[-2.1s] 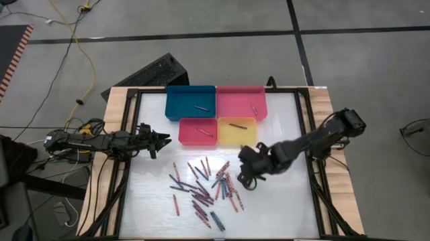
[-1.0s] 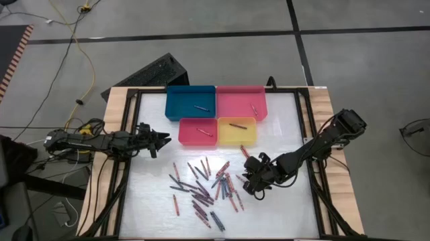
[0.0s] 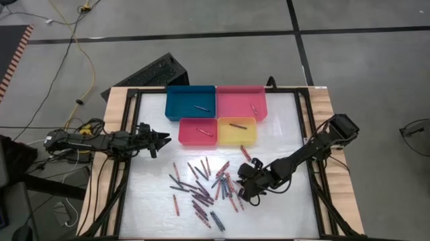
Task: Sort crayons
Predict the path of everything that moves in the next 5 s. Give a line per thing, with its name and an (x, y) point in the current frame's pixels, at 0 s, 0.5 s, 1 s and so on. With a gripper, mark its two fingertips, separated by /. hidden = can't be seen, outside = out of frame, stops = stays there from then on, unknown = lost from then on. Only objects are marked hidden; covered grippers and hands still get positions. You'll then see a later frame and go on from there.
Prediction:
pink crayon: (242, 182) (241, 184) (241, 184) hidden hidden hidden hidden hidden (236, 109) stops
robot's right gripper: (238, 183)/(239, 179) (239, 188)/(241, 184) (244, 185)/(245, 184) (242, 181)/(242, 181) (238, 149)/(238, 149) (236, 107)/(236, 107) (235, 103)/(235, 103) (236, 105)/(237, 104) (234, 102)/(236, 101) (247, 125)/(248, 124) (252, 151)/(254, 149)

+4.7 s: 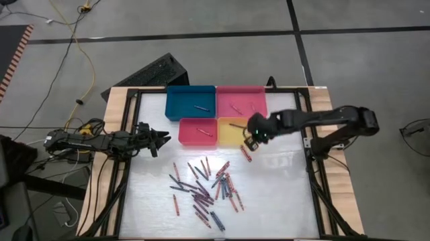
red crayon: (245, 154) hidden hidden (239, 156) (234, 158) (230, 160) (231, 160) (231, 159) (231, 157) hidden hidden
red crayon: (247, 153) hidden hidden (242, 153) hidden (234, 157) (233, 157) (233, 158) (232, 160) hidden hidden
robot's left gripper: (169, 133)/(171, 137) (169, 133)/(171, 137) (169, 134)/(171, 138) (169, 134)/(171, 138) (169, 134)/(171, 138) (169, 134)/(171, 138) (169, 134)/(171, 138) (170, 134)/(171, 138) (170, 134)/(171, 138) (170, 134)/(171, 139) (172, 141)/(172, 146)
robot's right gripper: (253, 138)/(255, 136) (250, 157)/(253, 154) (247, 155)/(253, 149) (249, 157)/(255, 152) (240, 158)/(246, 154) (235, 156)/(240, 151) (232, 159)/(237, 154) (233, 159)/(238, 155) (235, 157)/(236, 157) (226, 156)/(226, 156) (209, 132)/(209, 132)

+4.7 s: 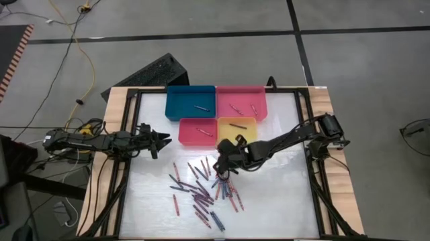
robot's left gripper: (170, 136)/(172, 140) (171, 140)/(172, 145) (171, 139)/(172, 143) (171, 139)/(172, 144) (171, 154)/(170, 160) (175, 160)/(173, 167) (181, 167)/(177, 173) (181, 170)/(176, 175) (177, 172)/(175, 174) (179, 173)/(179, 173) (184, 164)/(184, 164)
robot's right gripper: (218, 147)/(218, 147) (203, 132)/(203, 132) (203, 133)/(205, 131) (203, 137)/(205, 135) (214, 158)/(215, 155) (215, 161)/(216, 158) (215, 161)/(216, 158) (215, 161)/(217, 158) (215, 161)/(216, 158) (213, 161)/(215, 158) (210, 162)/(211, 159)

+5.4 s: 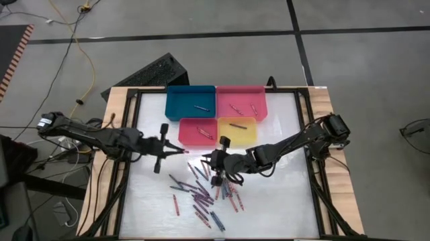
red crayon: (184, 152) (184, 151) (186, 153) (186, 152) (186, 151) (186, 151) (189, 153) (190, 152) (190, 152) (191, 148) (197, 138)
robot's left gripper: (184, 151)/(184, 151) (184, 151)/(184, 151) (186, 151)/(186, 152) (186, 151)/(186, 151) (186, 150)/(186, 150) (186, 150)/(186, 150) (190, 151)/(190, 151) (191, 150)/(191, 150) (191, 150)/(191, 151) (191, 146)/(191, 149) (185, 135)/(187, 140)
robot's right gripper: (201, 158)/(202, 155) (197, 155)/(198, 152) (192, 156)/(195, 143) (190, 156)/(193, 144) (189, 157)/(191, 145) (188, 156)/(190, 144) (188, 156)/(190, 144) (189, 157)/(190, 144) (189, 153)/(190, 148) (191, 148)/(191, 148) (200, 130)/(200, 130)

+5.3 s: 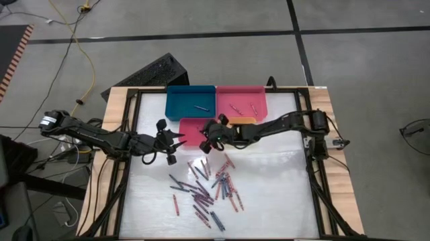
dark blue crayon: (176, 181) (176, 181) (176, 181) (176, 181) (176, 181) (176, 181) (177, 181) (179, 164) (178, 148) (176, 139) (179, 129)
robot's left gripper: (185, 135)/(187, 140) (185, 146)/(185, 151) (174, 176)/(172, 181) (173, 175)/(171, 179) (176, 179)/(173, 183) (176, 181)/(173, 185) (174, 182)/(174, 182) (176, 165)/(176, 165) (177, 145)/(177, 145) (177, 137)/(177, 137) (179, 119)/(179, 119)
robot's right gripper: (202, 129)/(202, 129) (201, 130)/(205, 126) (200, 134)/(204, 128) (200, 135)/(203, 130) (200, 135)/(203, 130) (199, 138)/(203, 132) (199, 137)/(202, 131) (201, 129)/(204, 123) (196, 135)/(198, 128) (193, 124)/(196, 117) (192, 109)/(196, 100)

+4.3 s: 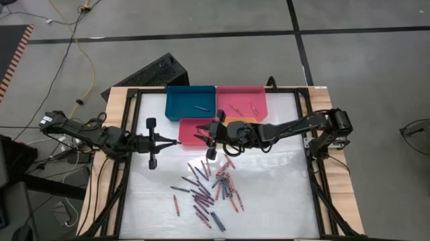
dark blue crayon: (175, 143) (177, 133) (180, 123) (188, 131) (193, 139) (193, 139) (193, 139) (192, 139) hidden hidden hidden
robot's left gripper: (176, 141)/(176, 141) (178, 126)/(178, 126) (182, 115)/(182, 115) (183, 115)/(183, 115) (182, 125)/(182, 125) (189, 133)/(189, 134) (193, 132)/(191, 138) (192, 136)/(190, 142) (191, 139)/(189, 143) (193, 138)/(193, 138) (197, 131)/(197, 131)
robot's right gripper: (193, 132)/(196, 125) (195, 111)/(198, 104) (188, 115)/(191, 104) (186, 122)/(189, 111) (194, 118)/(198, 107) (197, 114)/(202, 103) (208, 117)/(212, 106) (217, 117)/(222, 105) stops

